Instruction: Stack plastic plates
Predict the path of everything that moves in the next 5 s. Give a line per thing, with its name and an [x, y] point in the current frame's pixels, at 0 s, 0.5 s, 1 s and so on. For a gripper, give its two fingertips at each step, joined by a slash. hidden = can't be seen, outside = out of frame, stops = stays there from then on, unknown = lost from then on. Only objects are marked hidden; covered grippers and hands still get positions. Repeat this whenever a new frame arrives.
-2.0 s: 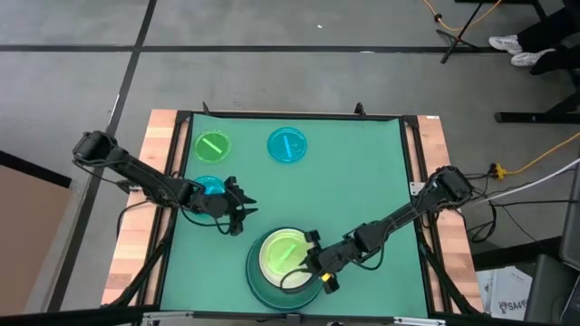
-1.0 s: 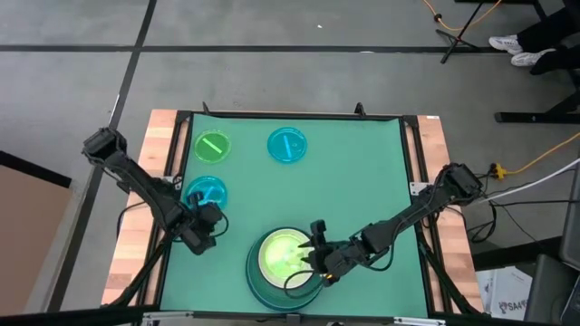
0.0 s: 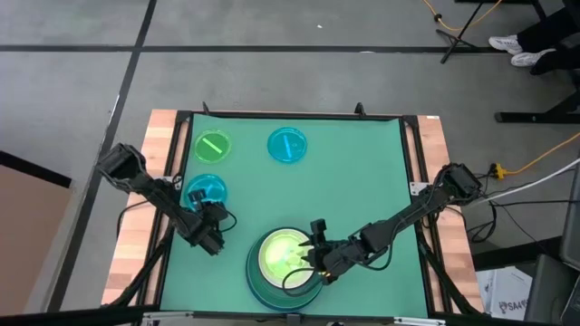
translucent blue plate: [206, 191] [211, 193] [241, 214] [275, 249] [283, 255] stops
robot's left gripper: [212, 206]/[214, 210] [215, 207]/[215, 208] [238, 233]/[238, 233] [265, 269]/[265, 269] [271, 276]/[271, 277] [266, 279]/[263, 286] [251, 254]/[250, 260] [250, 211]/[250, 217] [255, 189]/[254, 195] [255, 165]/[254, 170] [253, 162]/[253, 167]
robot's right gripper: [301, 256]/[300, 245] [302, 258]/[301, 247] [312, 276]/[311, 264] [319, 291]/[319, 279] [319, 291]/[319, 279] [318, 290]/[319, 278] [305, 249]/[308, 238] [296, 218]/[297, 208] [290, 193]/[291, 184] [299, 156]/[304, 150] [305, 145]/[313, 140]

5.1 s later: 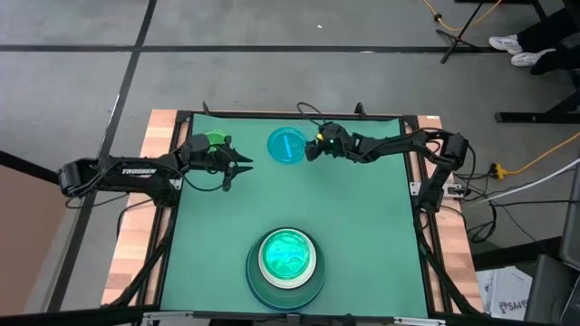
translucent blue plate: [286, 145] [286, 145] [286, 145] [286, 145] [288, 147] [290, 155] [289, 169] [286, 186] [285, 207] [290, 241] [289, 254]
robot's left gripper: [253, 162]/[253, 167] [253, 162]/[253, 167] [253, 162]/[253, 167] [254, 164]/[254, 170] [254, 163]/[254, 169] [254, 164]/[254, 170] [255, 171]/[254, 176] [255, 171]/[255, 177] [255, 171]/[255, 177] [256, 180]/[255, 186] [256, 179]/[256, 185]
robot's right gripper: [306, 143]/[316, 138] [311, 136]/[322, 133] [301, 144]/[311, 141] [301, 146]/[306, 144] [304, 145]/[304, 145] [306, 147]/[306, 147] [302, 155]/[302, 155] [297, 164]/[297, 164] [294, 188]/[294, 188] [295, 219]/[295, 219] [292, 230]/[292, 230]

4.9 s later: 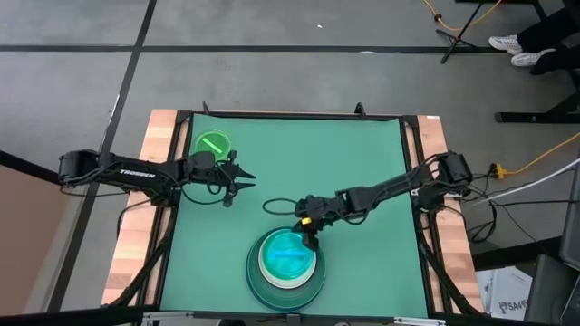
translucent green plate: [212, 146] [212, 146] [212, 146] [212, 146] [212, 146] [212, 146] [212, 146] [214, 146] [229, 150] [250, 159] [268, 181]
robot's left gripper: [256, 179]/[256, 185] [256, 179]/[256, 184] [255, 170]/[256, 176] [249, 159]/[253, 168] [236, 152]/[241, 161] [227, 153]/[233, 161] [222, 151]/[228, 157] [227, 156]/[227, 157] [237, 163]/[237, 163] [251, 173]/[251, 173] [264, 195]/[264, 195]
robot's right gripper: [292, 230]/[292, 230] [291, 232]/[292, 228] [298, 223]/[299, 213] [312, 207]/[312, 197] [325, 192]/[328, 182] stops

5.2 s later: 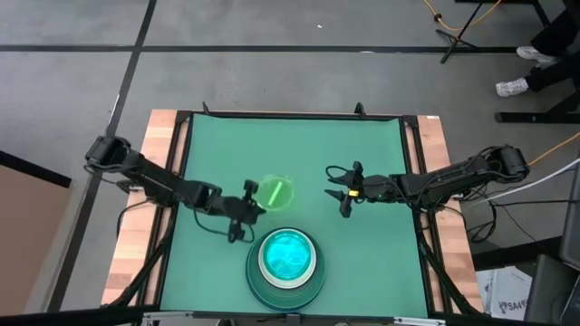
translucent green plate: [274, 193] [285, 238] [286, 243] [286, 248] [286, 254] stops
robot's left gripper: [266, 210]/[266, 210] [272, 253]/[272, 253] [271, 273]/[270, 274] [264, 259]/[261, 266] [259, 208]/[257, 215] [249, 173]/[249, 177] [243, 163]/[243, 163] [236, 165]/[236, 165] [231, 165]/[231, 165] stops
robot's right gripper: [325, 190]/[329, 181] [325, 198]/[327, 189] [325, 201]/[326, 192] [325, 196]/[327, 187] [322, 189]/[324, 179] [326, 175]/[326, 172] [346, 167]/[346, 167] [357, 160]/[357, 160] [360, 165]/[360, 165] [364, 170]/[364, 170] [364, 172]/[364, 172]

